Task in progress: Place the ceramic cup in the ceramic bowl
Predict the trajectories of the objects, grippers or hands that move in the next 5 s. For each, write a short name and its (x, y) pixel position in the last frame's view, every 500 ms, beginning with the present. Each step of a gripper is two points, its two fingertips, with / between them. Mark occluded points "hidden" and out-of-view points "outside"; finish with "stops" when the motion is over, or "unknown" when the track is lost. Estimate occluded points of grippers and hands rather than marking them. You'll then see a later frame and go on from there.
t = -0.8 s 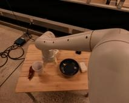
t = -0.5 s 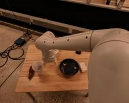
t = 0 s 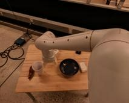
translucent white cup: (38, 68) (38, 68) (38, 68) (38, 68) (38, 68) (38, 68) (38, 68) (38, 68) (39, 66) (46, 60) (54, 57)
robot's right gripper: (45, 68)/(58, 66) (45, 68)/(58, 66) (45, 68)/(57, 66) (45, 68)/(57, 66) (38, 68)/(51, 66) (37, 68)/(49, 65) (37, 68)/(48, 66) (41, 68)/(46, 67) (43, 65)/(44, 65) (49, 60)/(50, 60) (58, 55)/(59, 55)

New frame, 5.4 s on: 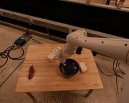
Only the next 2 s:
translucent white cup: (61, 56) (68, 60) (69, 63) (69, 64) (68, 64)
robot's right gripper: (66, 57)/(66, 57) (73, 62)/(74, 63) (74, 64)/(75, 64) (71, 64)/(78, 68) (68, 63)/(79, 68)

